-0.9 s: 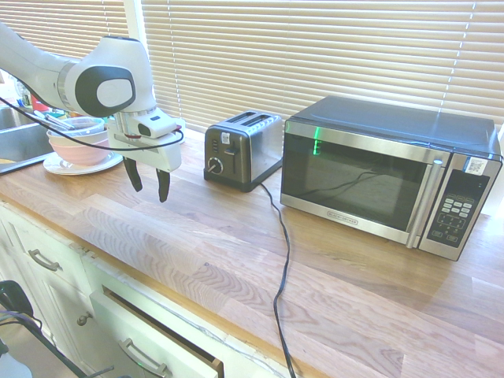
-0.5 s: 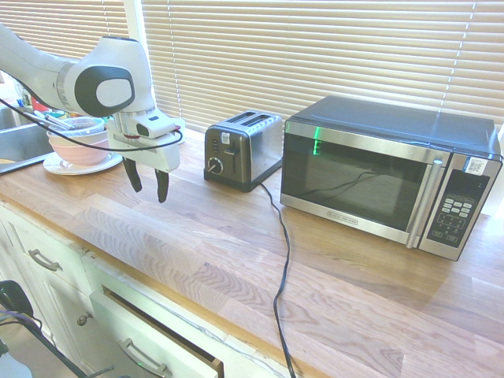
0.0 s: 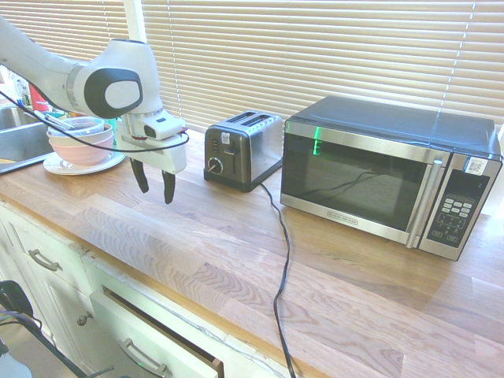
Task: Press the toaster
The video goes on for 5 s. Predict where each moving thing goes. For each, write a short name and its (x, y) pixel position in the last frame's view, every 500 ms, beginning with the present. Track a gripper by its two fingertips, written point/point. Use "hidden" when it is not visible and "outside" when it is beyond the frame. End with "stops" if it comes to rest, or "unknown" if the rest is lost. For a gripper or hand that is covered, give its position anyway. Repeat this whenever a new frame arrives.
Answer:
black toaster lever: (230, 152) (230, 152) (230, 152) (230, 152) (230, 152) (230, 152) (230, 152) (230, 154) (230, 162) (231, 169) (231, 168)
gripper: (171, 198)/(148, 187) (208, 160)/(187, 153) (234, 153)/(213, 147) (234, 142)/(213, 137) (234, 146)/(215, 141) (232, 148)/(222, 145) (237, 146)/(234, 145) (235, 143)/(235, 143) (234, 160)/(234, 160) stops

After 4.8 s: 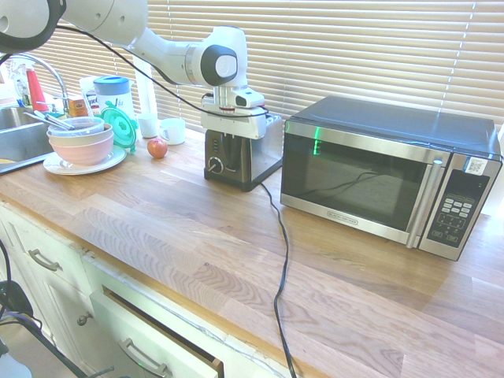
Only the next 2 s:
gripper: (233, 163)/(233, 163) (233, 151)/(233, 151) (202, 160)/(202, 160) (180, 180)/(180, 180) (177, 181)/(176, 181)

